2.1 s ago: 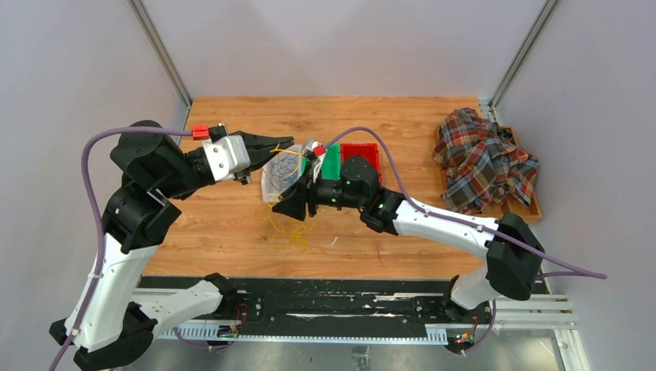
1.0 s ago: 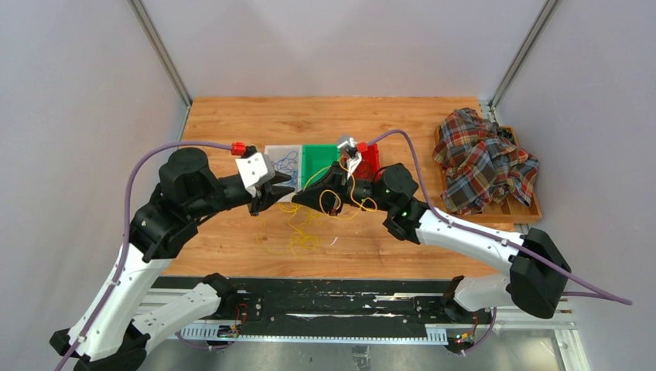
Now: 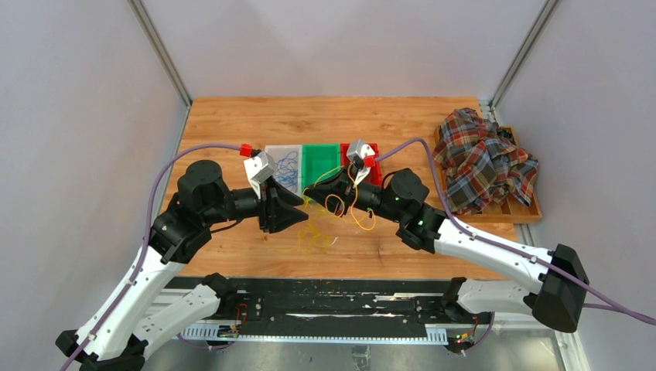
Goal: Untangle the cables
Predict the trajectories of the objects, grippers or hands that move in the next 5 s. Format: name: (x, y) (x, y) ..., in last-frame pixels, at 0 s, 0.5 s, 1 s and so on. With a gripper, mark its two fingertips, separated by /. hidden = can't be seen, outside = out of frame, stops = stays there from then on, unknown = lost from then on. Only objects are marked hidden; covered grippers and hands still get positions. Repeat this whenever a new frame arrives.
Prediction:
yellow cable: (316, 219) (312, 213) (308, 210) (309, 206) (311, 206) (313, 210) (317, 212) (318, 213) (319, 213) (319, 216) (320, 219)
yellow cable: (346, 202) (339, 211) (354, 211) (359, 208) (361, 205) (365, 206) (364, 207) stops
robot's left gripper: (304, 202)/(309, 214) (299, 195)/(300, 197) (297, 193)/(297, 193) (300, 197)/(300, 197) (299, 192)/(299, 192) (299, 196)/(299, 196) (292, 187)/(295, 193) (310, 200)/(312, 209) (306, 208)/(306, 208) (295, 185)/(295, 185) (306, 197)/(310, 216)
robot's right gripper: (303, 191)/(303, 189) (299, 194)/(301, 190) (310, 199)/(316, 188) (306, 195)/(307, 195) (323, 191)/(323, 191) (331, 190)/(331, 189) (329, 191)/(329, 191) (324, 194)/(325, 193) (324, 196)/(324, 196) (328, 200)/(328, 200) (327, 202)/(327, 202)

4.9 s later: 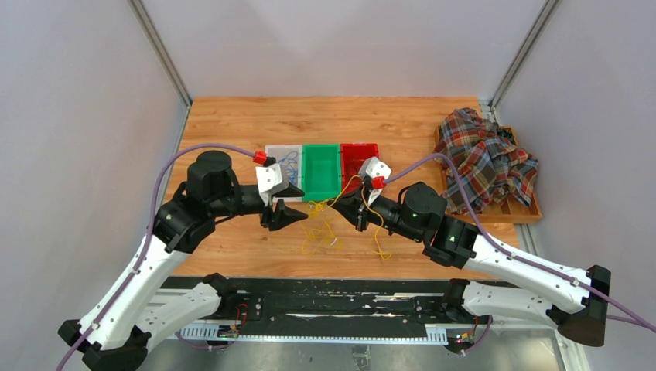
yellow cable: (320, 218) (321, 221) (322, 220) (315, 207) (310, 195) (302, 178) (282, 138) (249, 107) (231, 80) (220, 78) (218, 90)
yellow cable: (322, 233) (323, 232) (324, 232) (316, 227) (311, 221) (311, 214) (318, 197) (312, 193) (319, 189) (304, 201) (299, 216)
yellow cable: (364, 211) (365, 213) (366, 213) (365, 213) (366, 216) (365, 218) (356, 217) (351, 219) (357, 219) (359, 219) (363, 221)
robot's left gripper: (305, 195)/(309, 215) (312, 215)/(312, 222) (312, 214)/(312, 214) (302, 190)/(302, 190) (292, 174)/(292, 174) (268, 138)/(268, 138) (238, 94)/(238, 94) (208, 58)/(208, 58) outside outside outside
robot's right gripper: (327, 202)/(328, 201) (325, 205)/(325, 205) (326, 204)/(326, 204) (322, 206)/(323, 206) (328, 211)/(328, 210) (333, 214)/(333, 214) (342, 218)/(343, 217) (351, 220)/(352, 219) (367, 226)/(367, 225) (385, 232)/(386, 232) (406, 236)/(407, 236)

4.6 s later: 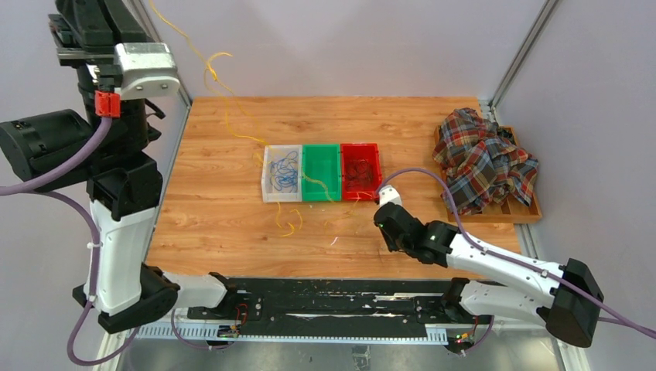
yellow cable: (217, 78) (218, 95) (227, 107) (243, 101) (218, 101) (220, 105) (227, 102) (254, 103) stops
yellow cable: (300, 205) (299, 221) (303, 230) (316, 223) (294, 232) (282, 229) (291, 229) (317, 249) (330, 244) (330, 245) (324, 260)
robot's left gripper: outside outside outside outside outside outside outside outside outside outside (230, 5)/(230, 5)
robot's right gripper: (389, 233)/(390, 232) (405, 238)/(409, 238) (356, 197)/(372, 188) (293, 221)/(303, 202) (277, 205)/(291, 187) (257, 214)/(268, 196) (274, 214)/(275, 213) (313, 229)/(314, 228) (330, 240)/(341, 236) (336, 226)/(355, 215) (300, 224)/(313, 200)

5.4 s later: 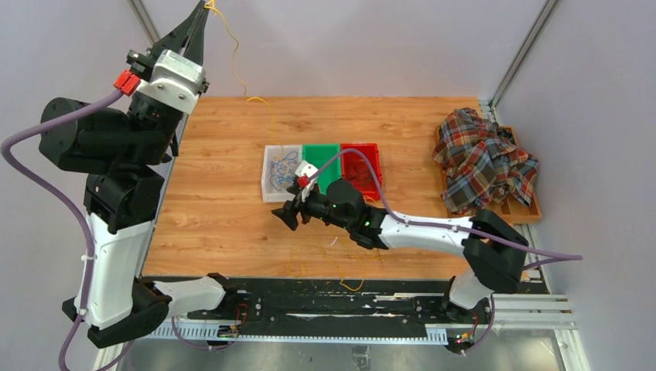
yellow cable: (253, 102) (273, 101) (303, 96) (304, 105) (310, 112) (309, 132) (320, 162) (328, 171) (326, 172) stops
robot's left gripper: (208, 2)/(208, 2) (214, 1)/(214, 1) outside (269, 2)/(269, 2) (288, 36)/(288, 36) (290, 50)/(290, 50) (314, 79)/(314, 79) (327, 123)/(327, 123) (308, 147)/(308, 147) (323, 164)/(325, 177) (321, 136)/(326, 161)
robot's right gripper: (272, 209)/(286, 189) (279, 147)/(289, 138) (294, 111)/(304, 103) (299, 117)/(308, 110) (319, 161)/(332, 154) (331, 173)/(351, 166) (364, 176)/(388, 173) (378, 182)/(401, 182) (384, 179)/(408, 180) stops

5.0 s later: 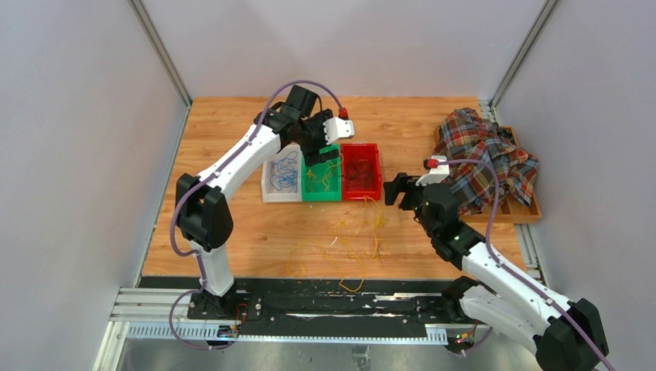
yellow cable: (326, 260) (326, 260) (326, 260) (326, 260) (326, 260) (326, 260) (326, 260) (330, 257) (309, 217) (308, 189) (310, 161)
robot's left gripper: (322, 136)/(326, 161) (334, 151)/(334, 170) (333, 166)/(334, 168) (324, 165)/(324, 165) (328, 158)/(330, 181) (313, 172)/(312, 203) (307, 230)/(305, 251) (299, 243)/(299, 243) (297, 189)/(297, 189) (290, 133)/(290, 133) (278, 69)/(278, 69)
robot's right gripper: (386, 182)/(410, 182) (386, 185)/(408, 185) (387, 186)/(404, 186) (386, 188)/(401, 188) (385, 195)/(403, 194) (389, 203)/(409, 200) (386, 207)/(404, 204) (384, 201)/(400, 199) (344, 210)/(362, 194) (311, 191)/(329, 169) (298, 190)/(315, 171)

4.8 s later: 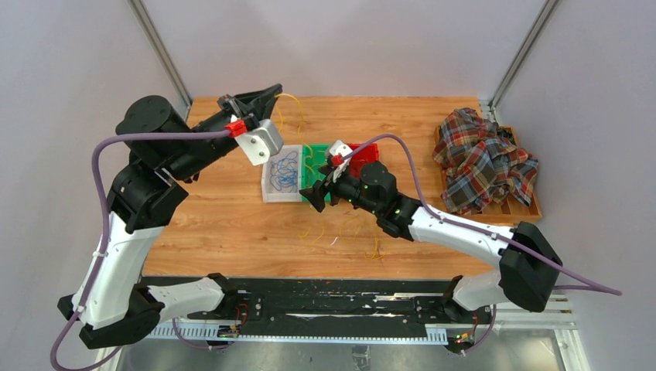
yellow cable: (306, 169) (317, 142) (323, 157) (322, 151) (321, 156) (321, 167) (321, 175) stops
robot's left gripper: (282, 87)/(282, 87) (297, 62)/(297, 62) (308, 69)/(308, 69) (302, 47)/(302, 47) (303, 45)/(303, 45) (310, 100)/(310, 100) (306, 141)/(306, 141) (320, 162)/(320, 162) (329, 156)/(329, 156) (317, 140)/(323, 163) (322, 144)/(325, 166)
robot's right gripper: (300, 190)/(316, 170) (303, 181)/(321, 164) (319, 178)/(340, 163) (339, 179)/(362, 166) (345, 182)/(369, 171) (355, 183)/(379, 174) (363, 182)/(387, 175) (370, 183)/(394, 178) (373, 186)/(397, 181) stops

